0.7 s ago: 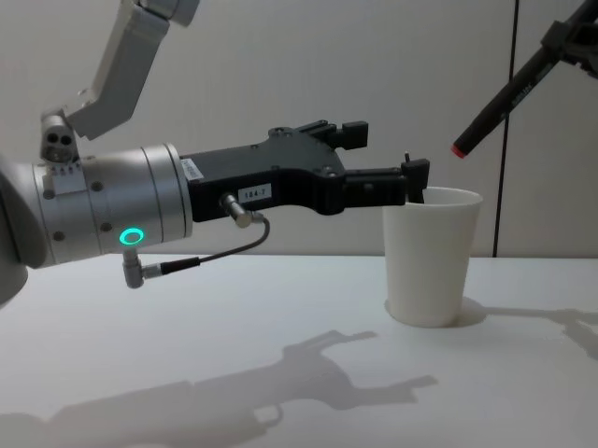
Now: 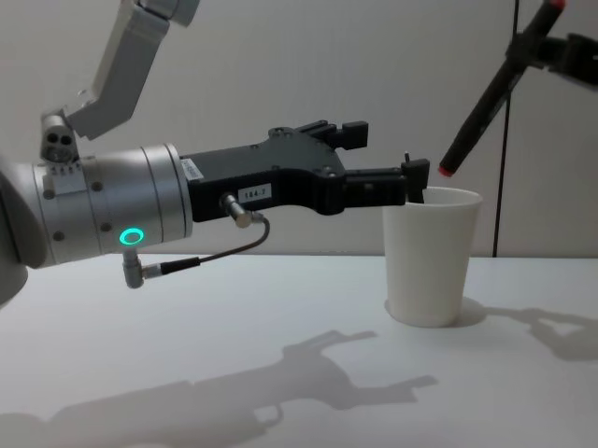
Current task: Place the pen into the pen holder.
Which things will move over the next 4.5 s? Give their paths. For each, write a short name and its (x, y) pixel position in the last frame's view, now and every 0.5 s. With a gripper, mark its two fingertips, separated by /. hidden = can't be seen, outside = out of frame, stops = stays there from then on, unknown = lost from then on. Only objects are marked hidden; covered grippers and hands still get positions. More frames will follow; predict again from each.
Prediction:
black marker with red ends: (502, 87) (473, 142) (445, 198) (446, 215) (447, 226) stops
left gripper: (422, 174)/(362, 134) (422, 174)/(362, 134) (422, 174)/(362, 134) (422, 174)/(362, 134) (416, 176)/(355, 138) (402, 182)/(337, 145) (387, 187)/(319, 153) (351, 198)/(278, 165) (304, 207)/(226, 176) (275, 210)/(193, 180)
right gripper: (514, 50)/(530, 46) (477, 82)/(497, 78) (440, 113)/(464, 111) (427, 116)/(474, 112) (425, 122)/(488, 116) (441, 131)/(509, 124) (457, 139)/(529, 133) (483, 173)/(561, 165) (507, 203)/(590, 193) (517, 211)/(596, 202)

